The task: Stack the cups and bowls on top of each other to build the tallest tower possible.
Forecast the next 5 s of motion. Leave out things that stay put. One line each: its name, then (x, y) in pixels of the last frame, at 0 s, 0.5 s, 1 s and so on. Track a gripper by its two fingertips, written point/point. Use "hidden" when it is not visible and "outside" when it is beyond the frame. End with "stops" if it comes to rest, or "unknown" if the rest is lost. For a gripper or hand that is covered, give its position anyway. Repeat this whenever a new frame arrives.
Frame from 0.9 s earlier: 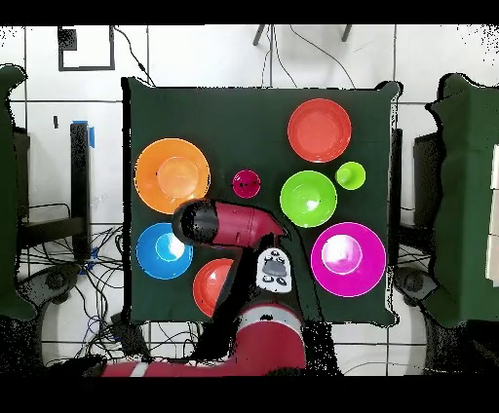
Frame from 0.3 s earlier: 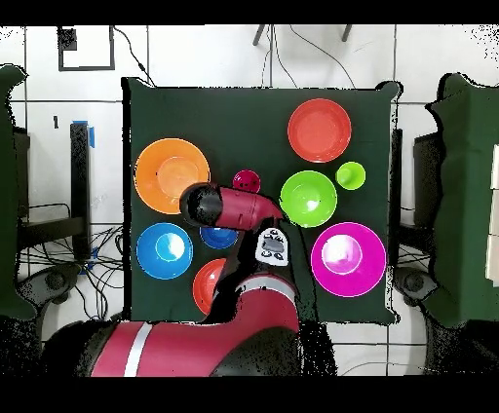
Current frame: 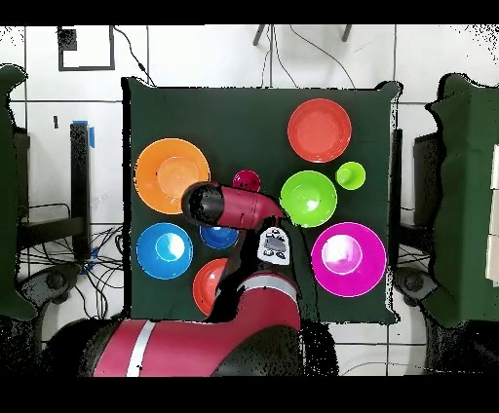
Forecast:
gripper: (221, 193)/(234, 198) (219, 189)/(233, 193) (217, 186)/(232, 190) (217, 168)/(232, 172) (217, 151)/(232, 156) (215, 147)/(230, 151) (205, 145)/(221, 149) (193, 152)/(208, 152) (180, 165)/(194, 162) (177, 167)/(190, 163) (177, 161)/(191, 157)

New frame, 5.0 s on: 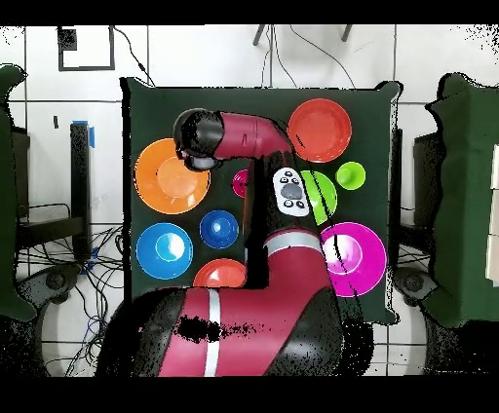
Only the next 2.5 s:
large orange bowl: (172, 176) (166, 180) stops
gripper: (191, 154)/(207, 153) (178, 166)/(192, 163) (177, 166)/(190, 163) (177, 160)/(191, 156) (179, 160)/(193, 156) (183, 158)/(197, 155)

